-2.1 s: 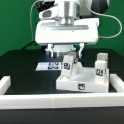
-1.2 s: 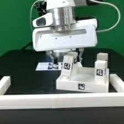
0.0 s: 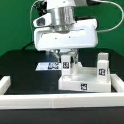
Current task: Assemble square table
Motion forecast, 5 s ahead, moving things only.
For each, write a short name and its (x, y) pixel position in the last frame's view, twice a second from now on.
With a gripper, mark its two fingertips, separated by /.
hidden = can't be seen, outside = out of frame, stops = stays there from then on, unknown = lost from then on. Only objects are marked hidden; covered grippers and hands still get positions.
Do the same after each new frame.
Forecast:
white table leg: (67, 67) (68, 67) (70, 68) (70, 68) (70, 68) (70, 68) (70, 68) (70, 68) (71, 68) (72, 68) (72, 68)
white square tabletop with legs: (85, 78) (86, 78) (88, 77) stops
gripper: (63, 62)/(71, 62) (65, 63)/(71, 63) (69, 63)/(72, 64) (66, 63)/(76, 65) (63, 63)/(81, 63) (60, 64)/(80, 63) (59, 65)/(78, 63) (64, 64)/(73, 64) (66, 64)/(74, 64) (70, 64)/(76, 65) (71, 64)/(75, 65)

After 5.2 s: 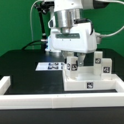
gripper: (68, 64)/(78, 66) (65, 64)/(83, 65) (63, 65)/(83, 64) (63, 65)/(82, 63) (68, 65)/(77, 64) (68, 65)/(77, 64) (68, 65)/(77, 65) (68, 65)/(75, 65) (67, 64)/(76, 65) (64, 65)/(83, 65) (64, 65)/(85, 64)

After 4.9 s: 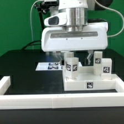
gripper: (64, 65)/(85, 64) (65, 66)/(83, 64) (66, 66)/(79, 63) (69, 65)/(76, 64) (68, 65)/(76, 65) (68, 65)/(77, 65) (69, 65)/(76, 66) (67, 65)/(80, 67) (65, 66)/(84, 66) (64, 66)/(84, 64) (66, 66)/(83, 63)

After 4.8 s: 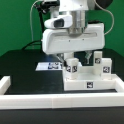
gripper: (65, 66)/(84, 63) (65, 66)/(82, 63) (68, 65)/(75, 64) (66, 66)/(74, 65) (67, 66)/(75, 66) (70, 66)/(75, 67) (68, 65)/(78, 67) (65, 66)/(82, 67) (64, 66)/(84, 65) (62, 67)/(81, 64) (64, 66)/(75, 65)

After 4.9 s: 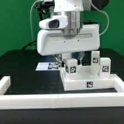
gripper: (64, 66)/(76, 65) (66, 66)/(74, 65) (67, 66)/(76, 66) (69, 66)/(75, 67) (71, 65)/(75, 67) (67, 65)/(81, 68) (64, 66)/(83, 66) (64, 67)/(83, 65) (63, 67)/(82, 65) (68, 66)/(76, 65) (68, 66)/(77, 66)

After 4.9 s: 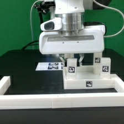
white table leg: (72, 69) (72, 69) (71, 69) (71, 69) (71, 69) (71, 69) (71, 69) (72, 69) (70, 69) (65, 69) (63, 69)
white square tabletop with legs: (88, 76) (88, 76) (88, 76) (88, 76) (88, 76) (88, 76) (88, 76) (88, 76) (87, 77) (84, 79) (83, 79)
gripper: (68, 66)/(77, 66) (69, 66)/(77, 67) (70, 66)/(75, 67) (70, 65)/(77, 68) (65, 65)/(81, 67) (64, 67)/(83, 66) (63, 67)/(82, 65) (65, 67)/(78, 66) (67, 67)/(76, 66) (63, 66)/(70, 67) (59, 66)/(68, 67)

